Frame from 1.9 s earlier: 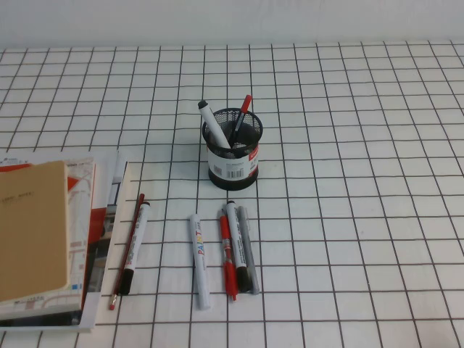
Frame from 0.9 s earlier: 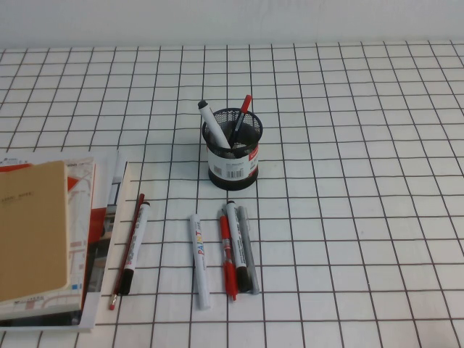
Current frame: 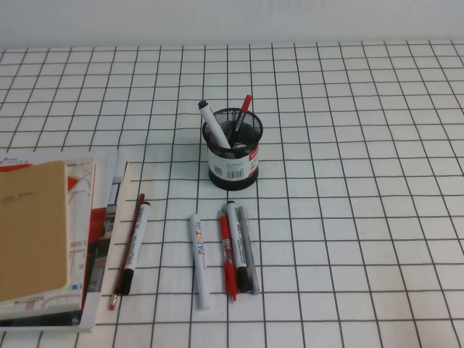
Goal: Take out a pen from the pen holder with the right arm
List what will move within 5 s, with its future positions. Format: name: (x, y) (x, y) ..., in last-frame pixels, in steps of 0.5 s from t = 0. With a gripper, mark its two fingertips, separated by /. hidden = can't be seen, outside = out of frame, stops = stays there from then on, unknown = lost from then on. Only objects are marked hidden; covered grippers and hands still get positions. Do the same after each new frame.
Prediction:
white marker with black cap: (221, 137) (221, 137) (221, 137) (221, 137) (221, 137) (221, 137) (221, 137) (221, 137) (225, 138) (228, 117) (236, 116)
black robot gripper: outside outside outside (247, 166)/(254, 143) (198, 154)/(202, 127) (196, 151)/(200, 120) (189, 145)/(193, 112) (189, 144)/(194, 112) (189, 143)/(198, 109) (184, 108)/(195, 75) (194, 58)/(204, 49)

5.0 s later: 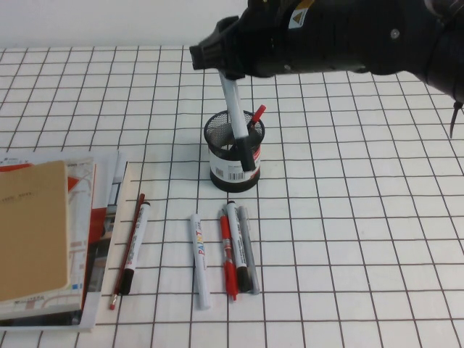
white marker with black cap: (236, 116) (228, 236) (211, 256) (212, 252) stops
black robot gripper: (194, 58)/(204, 49) (179, 165)/(199, 184) (171, 197)/(190, 211) (175, 193)/(193, 207) (194, 197)/(205, 203) (300, 249)/(301, 224) (367, 288)/(366, 249) (440, 286)/(441, 246) outside outside outside

